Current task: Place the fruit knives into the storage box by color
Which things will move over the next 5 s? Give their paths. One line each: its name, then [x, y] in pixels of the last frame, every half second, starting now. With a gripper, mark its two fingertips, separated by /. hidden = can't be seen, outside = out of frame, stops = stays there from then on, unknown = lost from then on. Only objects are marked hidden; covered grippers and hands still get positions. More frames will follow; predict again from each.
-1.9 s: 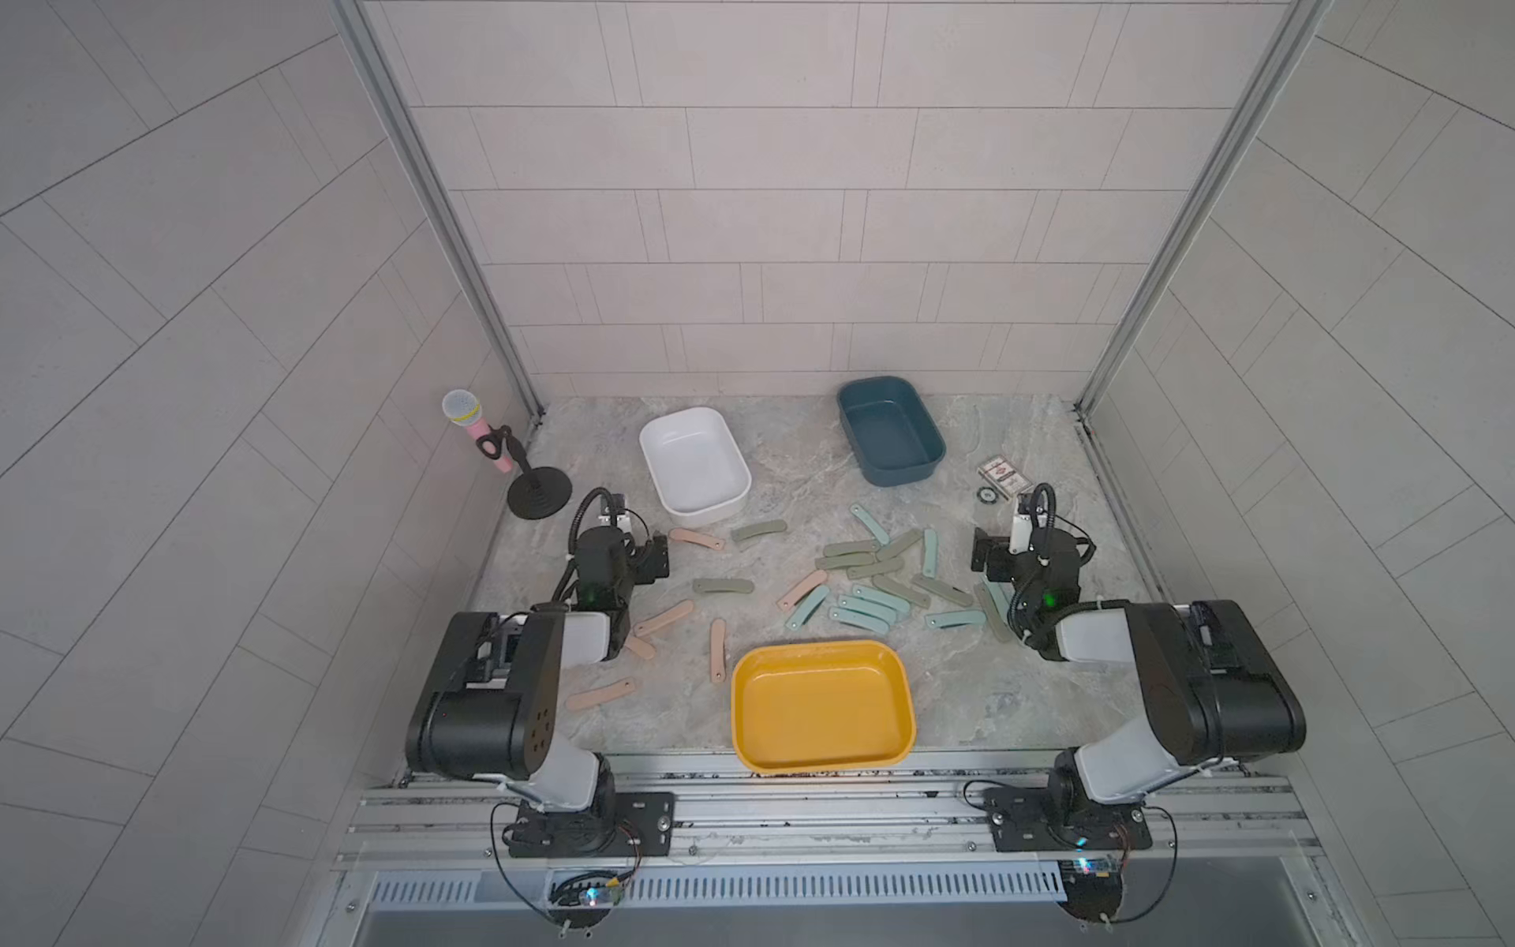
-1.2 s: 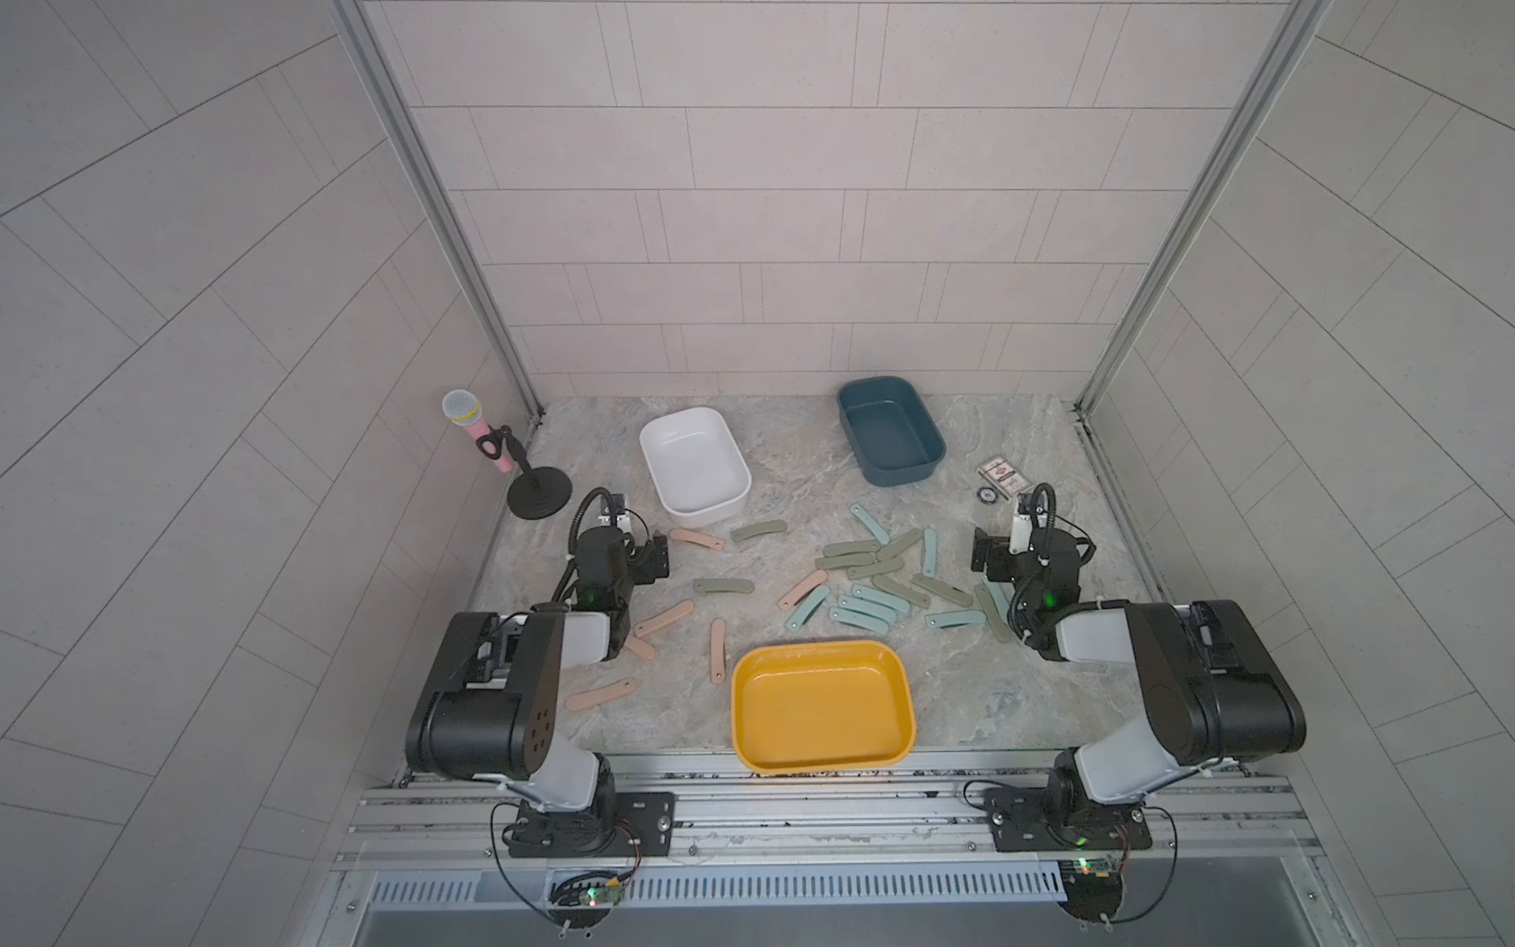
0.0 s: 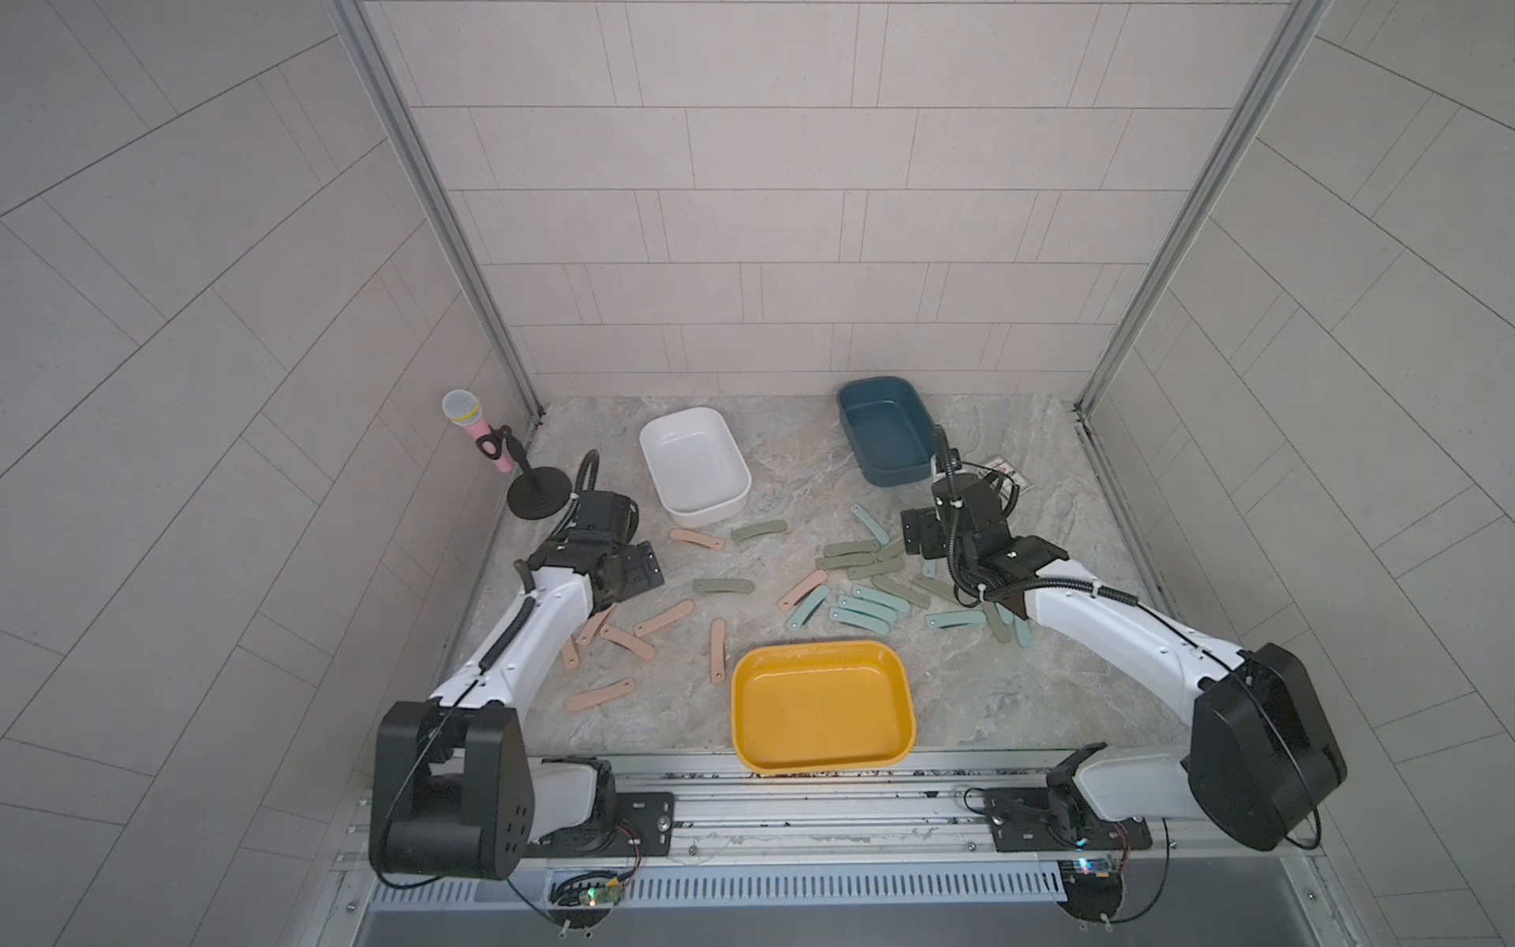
pink fruit knife: [663, 618] hidden hidden hidden hidden hidden hidden [713, 473] hidden hidden hidden
left gripper: [625, 599]/[660, 582] [660, 634]/[701, 623] [665, 637]/[708, 627] [649, 625]/[696, 613] [658, 627]/[675, 623] [651, 620]/[668, 616] [684, 511]/[698, 507] [705, 471]/[722, 469] [694, 485]/[713, 483] [683, 524]/[715, 517] [673, 563]/[718, 551]
right gripper: [935, 559]/[907, 549] [935, 563]/[907, 554] [935, 568]/[907, 561] [933, 568]/[904, 559] [933, 568]/[904, 559] [935, 566]/[907, 556] [921, 561]/[890, 552] [914, 566]/[883, 556] [909, 571]/[878, 563] [903, 587]/[875, 574] [897, 603]/[871, 584]

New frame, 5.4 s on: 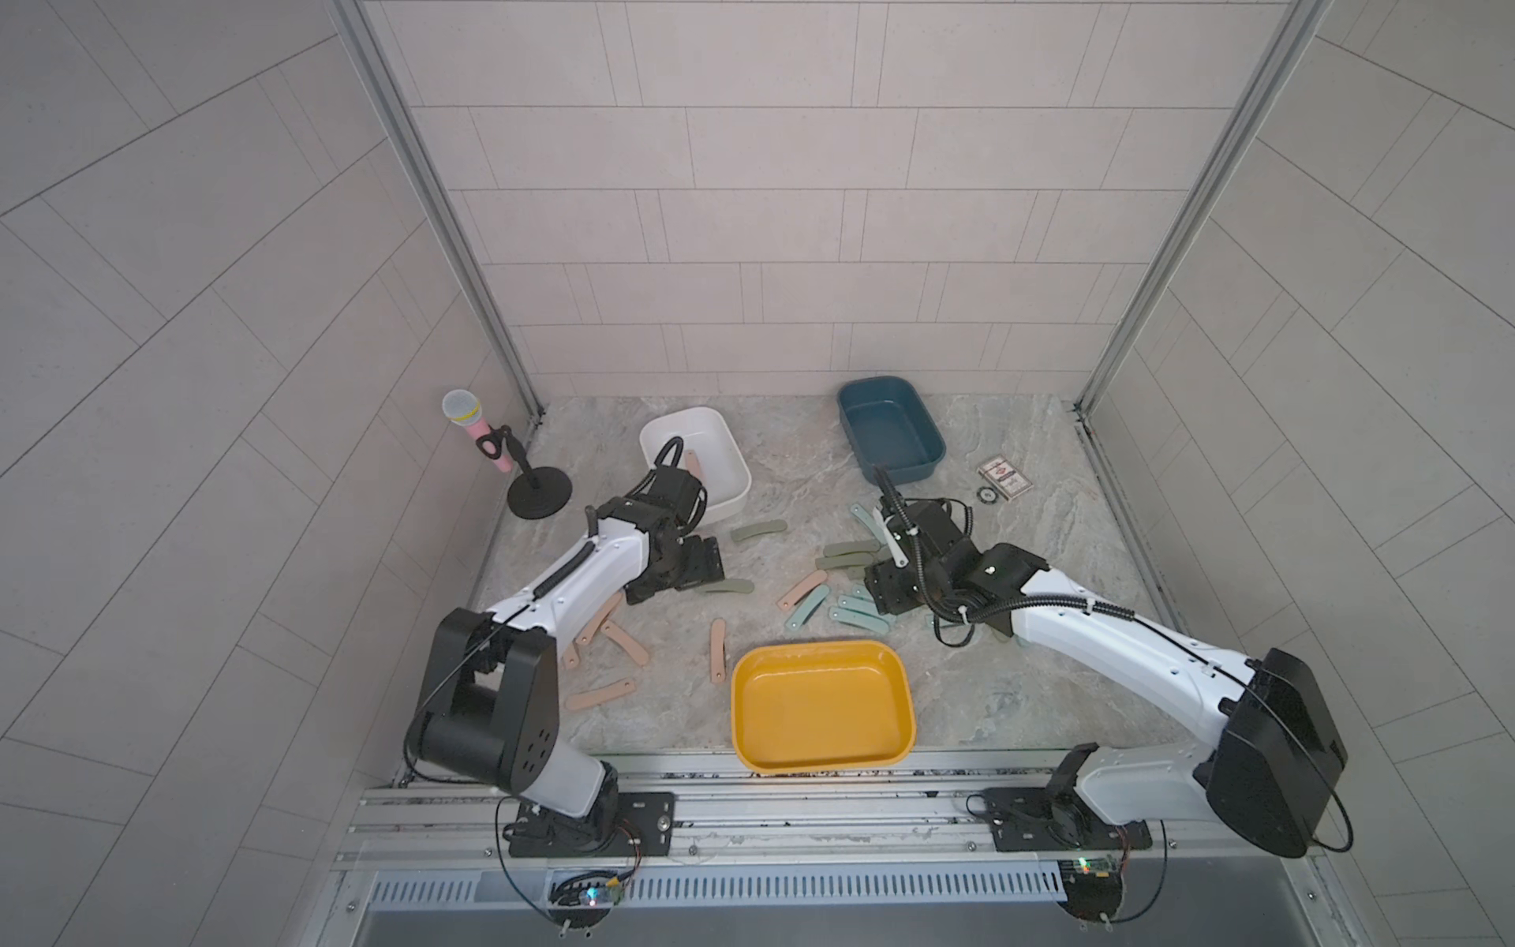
olive green fruit knife: [722, 585] [722, 585] [722, 585] [722, 585] [725, 585] hidden hidden hidden hidden hidden [833, 694]
left gripper: [665, 594]/[720, 578] [643, 596]/[697, 574] [620, 598]/[674, 570] [611, 600]/[667, 568] [611, 604]/[668, 571] [618, 612]/[675, 581] [630, 621]/[686, 593] [642, 630]/[698, 606] [648, 615]/[703, 591] [672, 578]/[726, 556] [707, 539]/[761, 520]
right gripper: [892, 616]/[869, 592] [830, 614]/[808, 590] [768, 612]/[746, 588] [739, 608]/[719, 586] [736, 605]/[721, 588] [761, 633]/[748, 618] [802, 682]/[788, 665] [844, 731]/[828, 713] [848, 730]/[826, 705] [862, 647]/[837, 624] [886, 529]/[863, 521]

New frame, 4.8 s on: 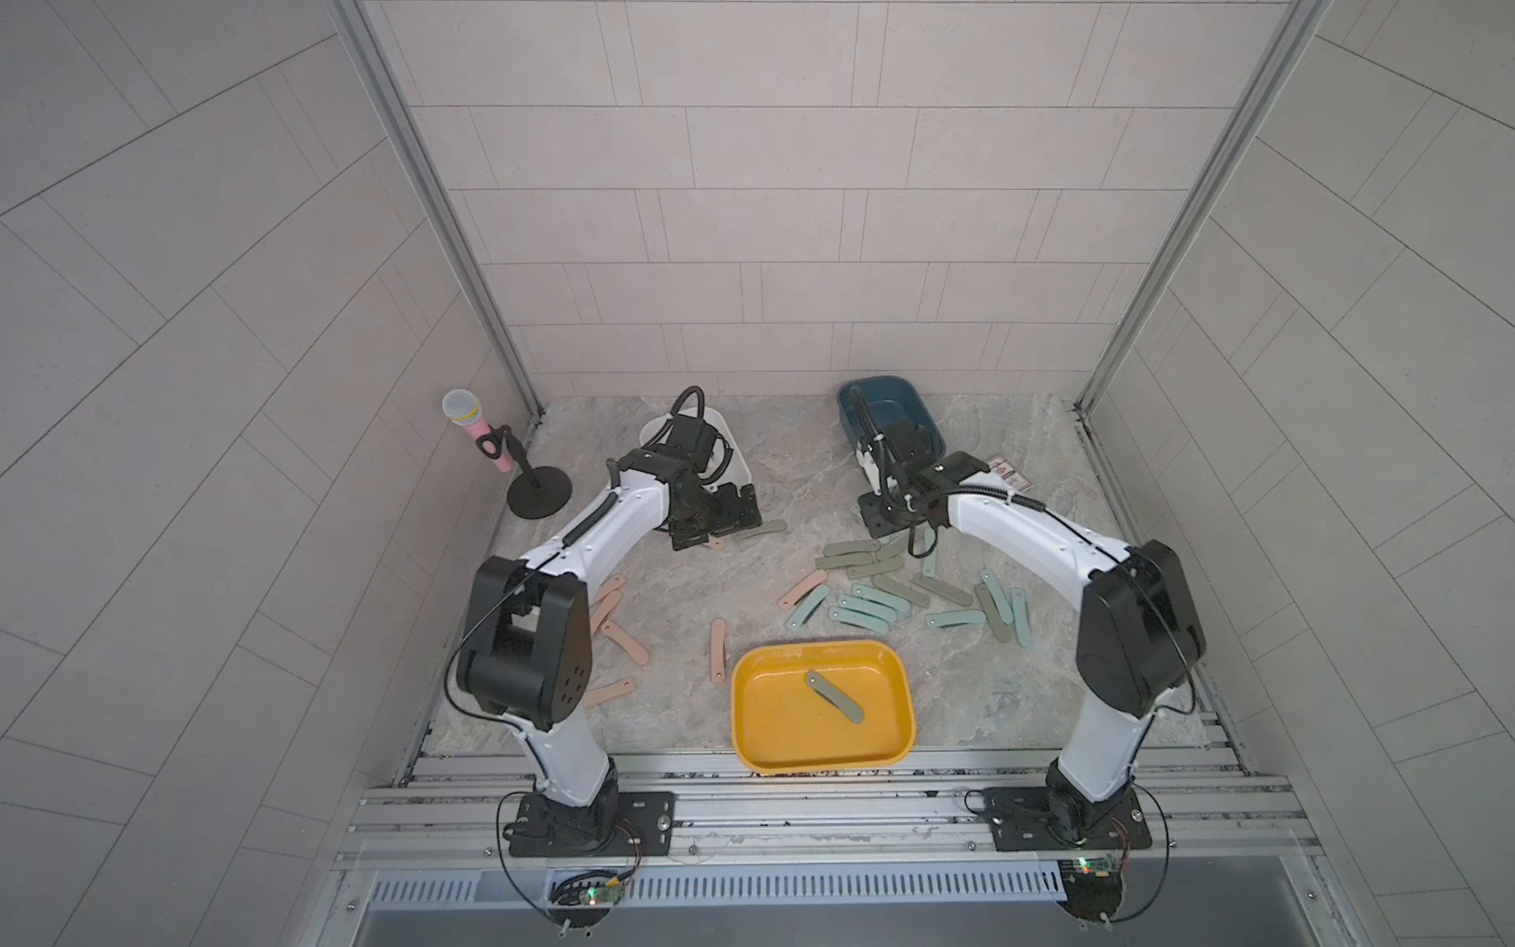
mint fruit knife: [869, 523] [869, 523] [869, 523] hidden hidden hidden [895, 452] stops
left gripper: [703, 542]/[757, 523] [713, 535]/[767, 516] [713, 540]/[767, 521] [710, 542]/[765, 523] [691, 577]/[749, 563] [683, 614]/[742, 604] [680, 647]/[740, 639] [682, 678]/[741, 669] [693, 690]/[751, 677] [714, 676]/[772, 660] [730, 668]/[782, 651]
right gripper: [888, 535]/[864, 523] [883, 521]/[862, 518] [881, 530]/[864, 530] [876, 528]/[862, 526] [885, 482]/[873, 475] [902, 456]/[887, 449] [914, 462]/[894, 456] [918, 572]/[898, 560] [912, 675]/[892, 658] [894, 664]/[874, 650] [884, 659]/[863, 648]

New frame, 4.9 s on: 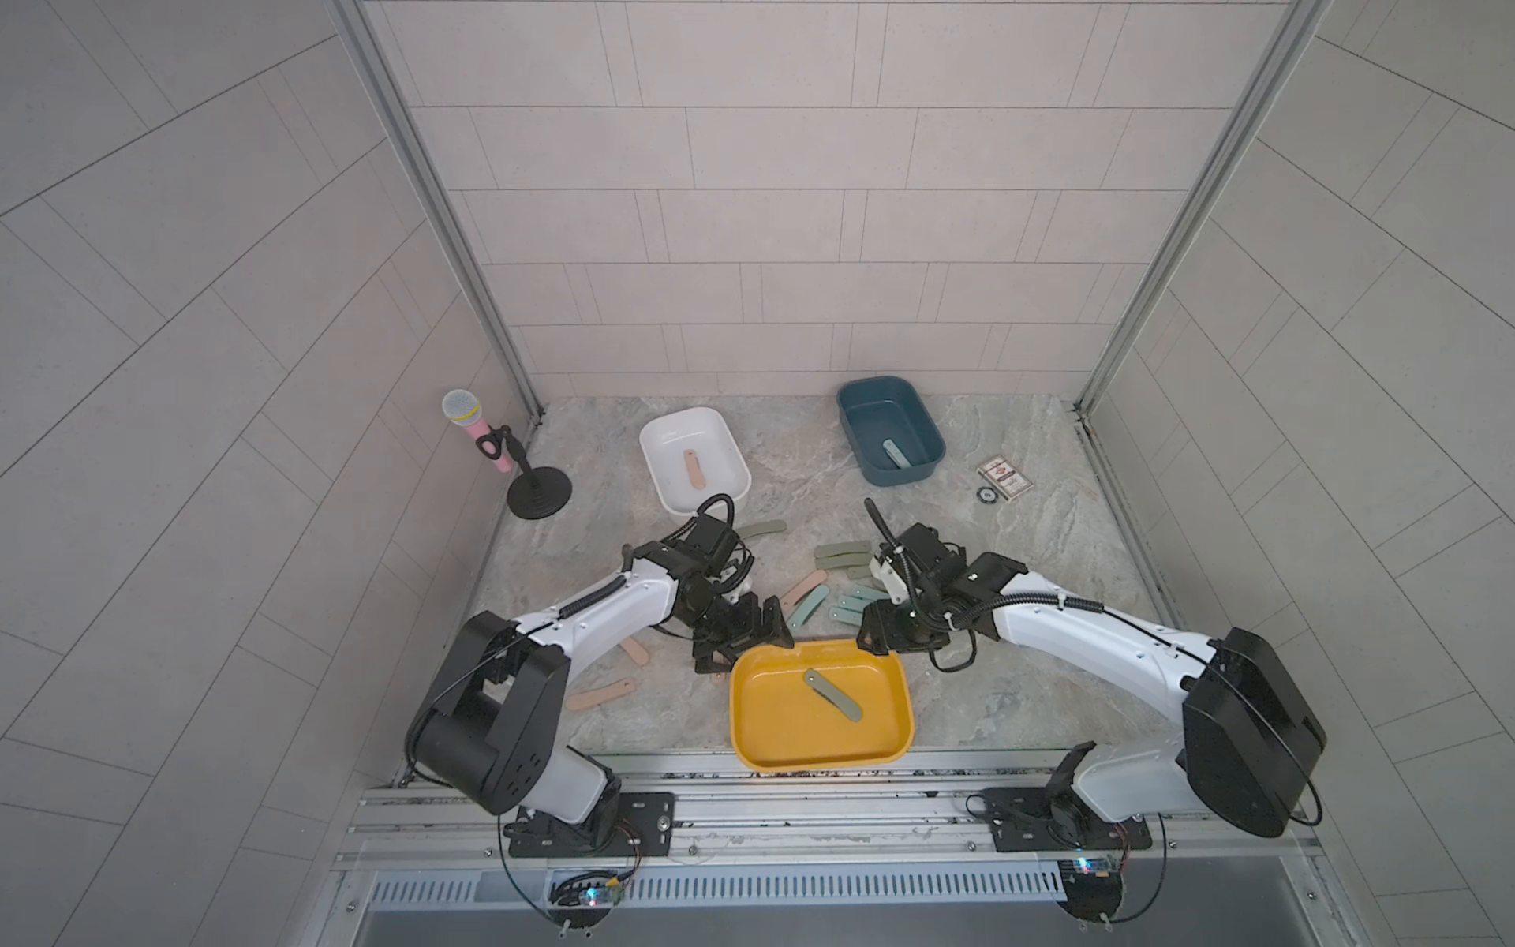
left gripper: [731, 665]/[788, 646] [723, 678]/[757, 668] [720, 687]/[738, 682] [718, 678]/[740, 671] [703, 651]/[736, 645] [687, 623]/[732, 618] [686, 622]/[735, 617] [686, 634]/[731, 631] [697, 639]/[731, 637] [700, 641]/[720, 641] [704, 613]/[721, 613]
right gripper: [881, 656]/[859, 644] [895, 673]/[878, 662] [903, 682]/[890, 672] [901, 667]/[888, 656] [899, 641]/[882, 628] [898, 616]/[877, 600] [884, 596]/[861, 579] [875, 594]/[851, 577] stops

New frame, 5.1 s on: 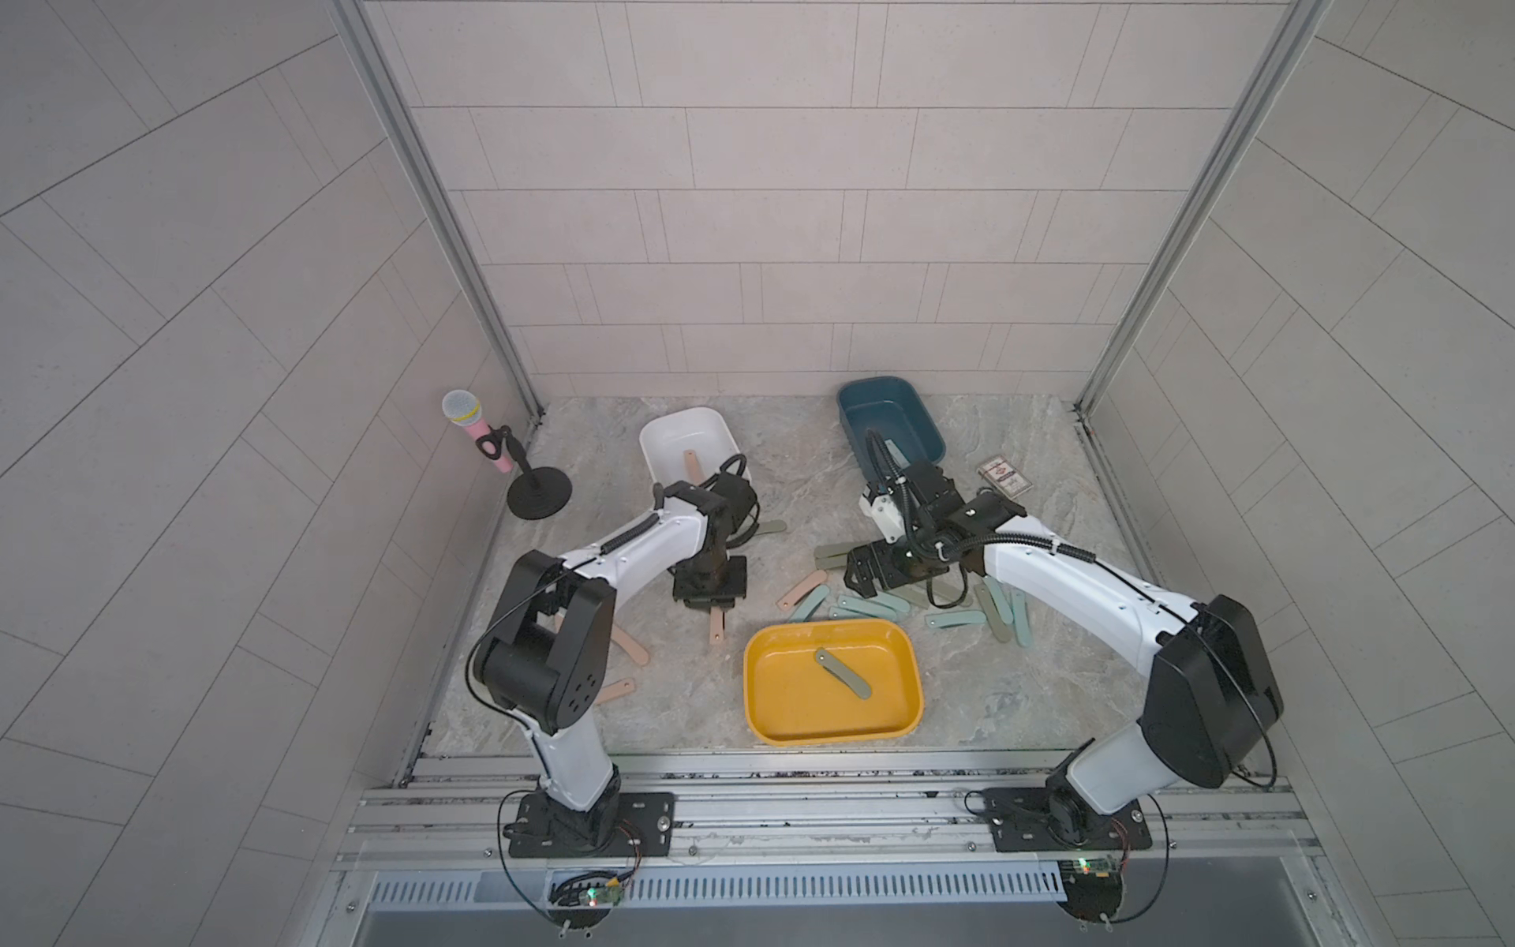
pink fruit knife: [715, 616] [724, 466] [720, 467] [716, 469] [715, 469] [715, 469] [715, 469] [715, 469] [715, 469] hidden hidden
pink fruit knife: [625, 642] [625, 642] [625, 642] [625, 642] [625, 642] [625, 642] [628, 633] [632, 618] hidden [709, 480] [707, 479]
left gripper: [705, 606]/[722, 606] [717, 459]/[734, 457] [711, 447]/[736, 443] [704, 436]/[738, 429] [653, 519]/[690, 506] [618, 629]/[653, 611] [617, 641]/[644, 625] [620, 625]/[637, 613] [672, 504]/[687, 496] [701, 482]/[717, 475] [697, 483]/[722, 476]
right gripper: [871, 594]/[847, 578] [857, 582]/[833, 566] [856, 581]/[832, 565] [855, 580]/[831, 564] [850, 610]/[826, 593] [840, 636]/[814, 617] [834, 637]/[809, 618] [829, 632]/[805, 613] [824, 586]/[802, 568] [834, 574]/[813, 558] [853, 568]/[831, 554]

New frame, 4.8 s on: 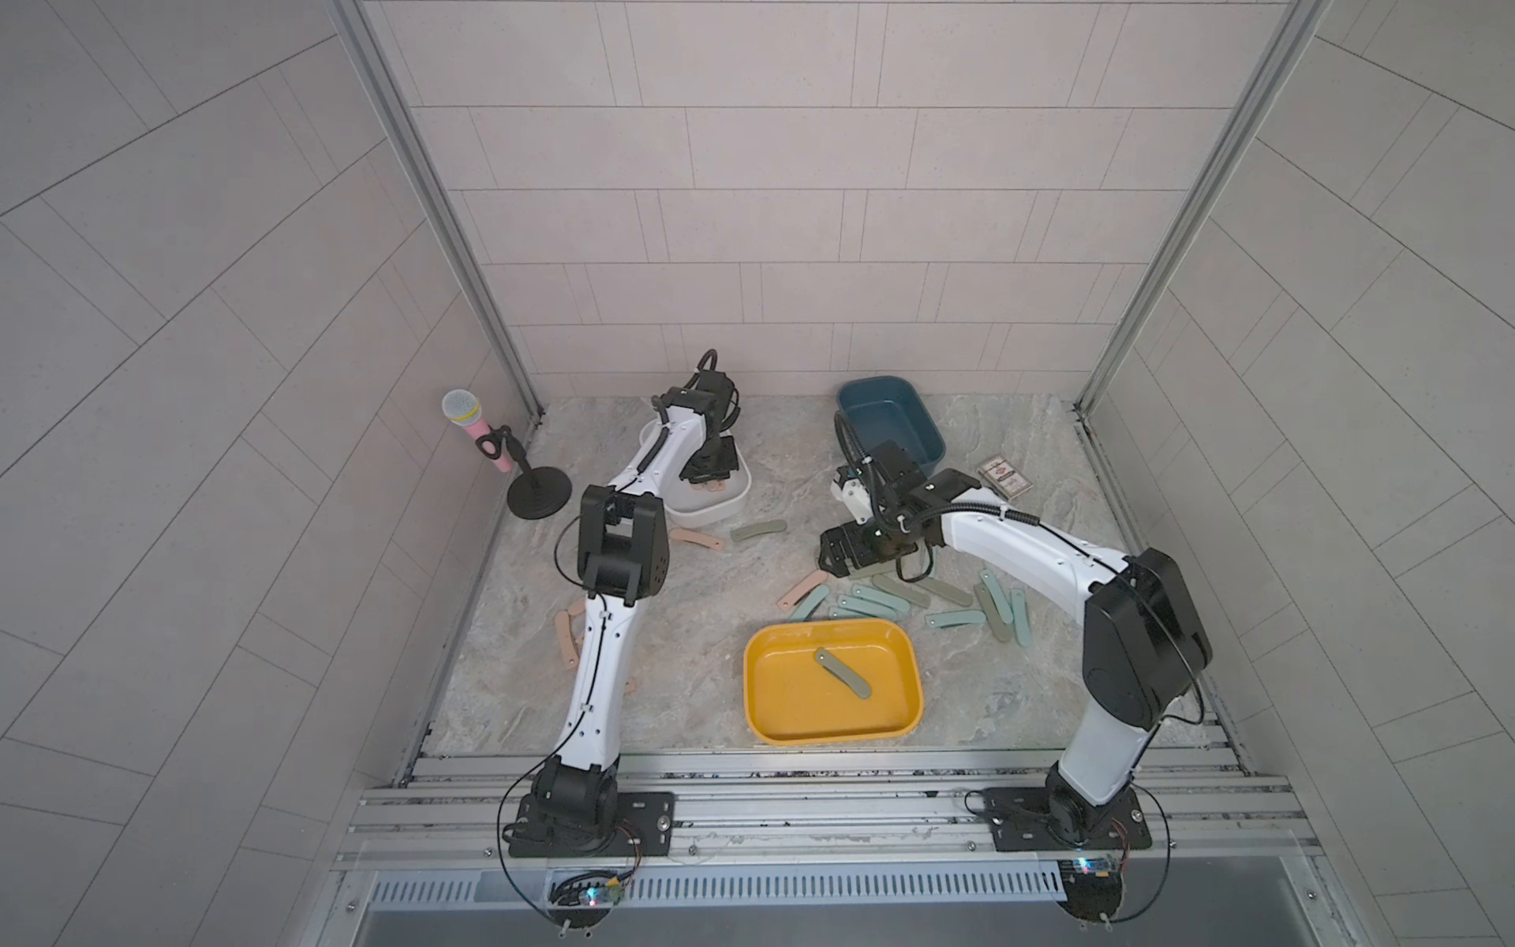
left gripper: [701, 481]/[717, 473] [692, 487]/[728, 480] [692, 503]/[744, 489] [693, 546]/[750, 528] [677, 559]/[729, 533] [678, 560]/[730, 534] [670, 564]/[722, 538] [670, 567]/[720, 539] stops
right gripper: [843, 575]/[821, 561] [867, 558]/[846, 543] [860, 563]/[838, 547] [830, 572]/[809, 554] [791, 545]/[767, 530] [775, 548]/[755, 535] [778, 561]/[761, 547] [770, 561]/[755, 547] [780, 568]/[765, 554] [803, 575]/[789, 561] [826, 582]/[812, 568]

